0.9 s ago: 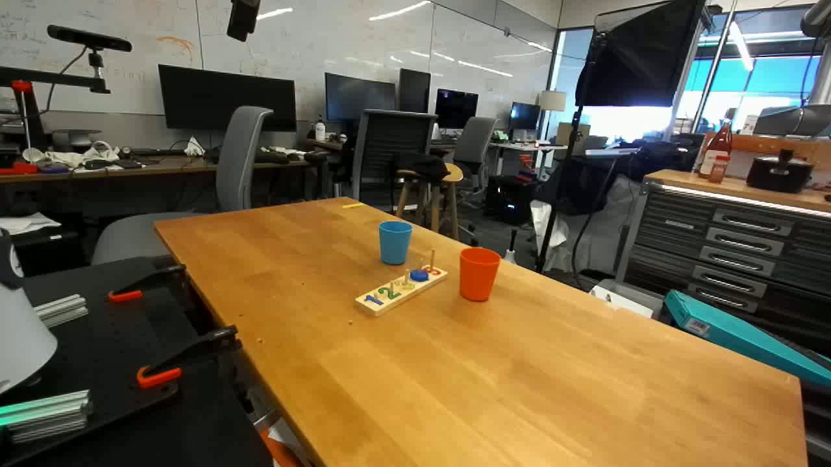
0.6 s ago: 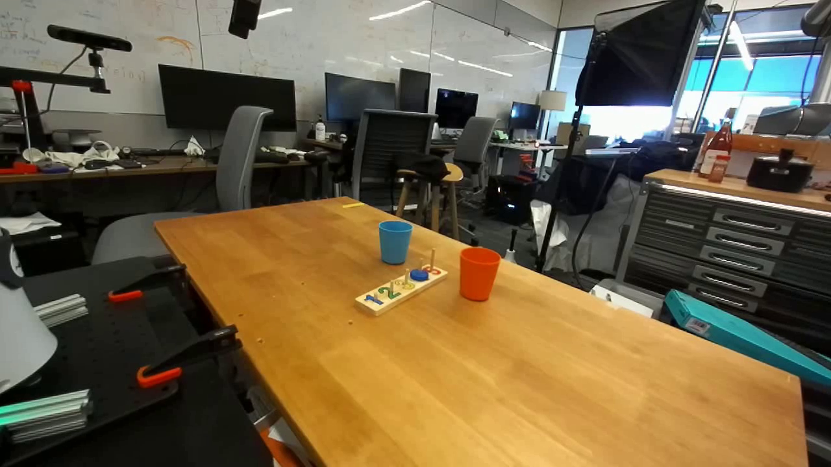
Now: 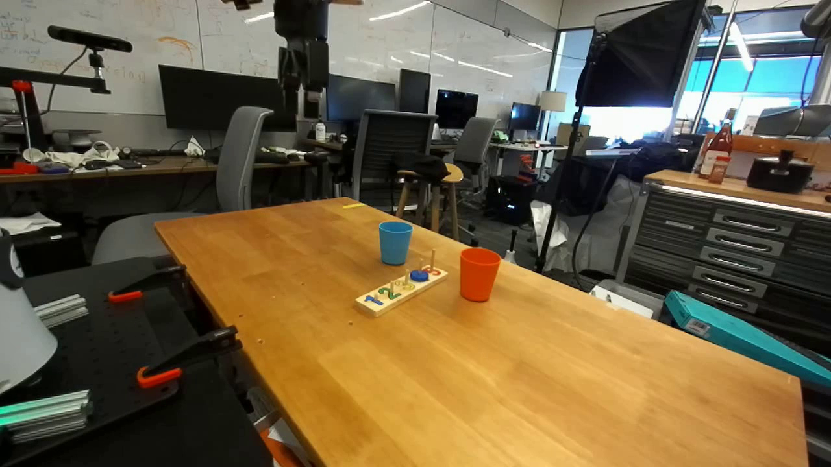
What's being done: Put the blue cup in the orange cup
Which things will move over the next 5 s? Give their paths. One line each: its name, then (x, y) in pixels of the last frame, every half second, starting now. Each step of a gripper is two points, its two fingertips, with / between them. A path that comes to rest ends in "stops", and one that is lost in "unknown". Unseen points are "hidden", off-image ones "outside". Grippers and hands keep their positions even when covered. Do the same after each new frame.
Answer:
blue cup: (395, 243) (395, 243) (395, 243) (393, 243) (393, 245) (405, 247) (435, 214) (461, 206) (480, 225) (476, 236) (476, 238)
gripper: (313, 119)/(293, 116) (366, 166)/(347, 160) (401, 212)/(383, 204) (384, 233)/(369, 225) (385, 238)/(377, 233) (400, 240)/(399, 239) (430, 207)/(429, 206) (465, 192)/(464, 192) (481, 216)/(480, 216) (474, 229)/(473, 229) (476, 225)/(474, 224)

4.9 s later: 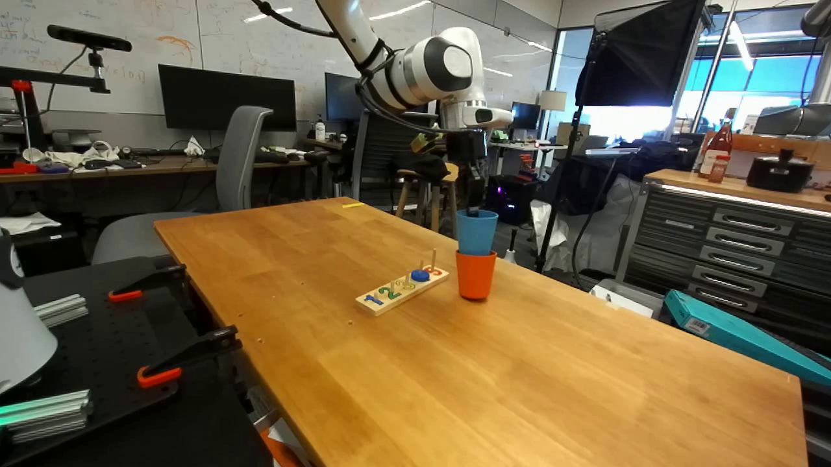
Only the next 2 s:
blue cup: (475, 235) (479, 262) stops
gripper: (475, 226)/(473, 225) (484, 215)/(477, 211) (446, 153)/(432, 151) (424, 95)/(400, 96) (425, 83)/(398, 83)

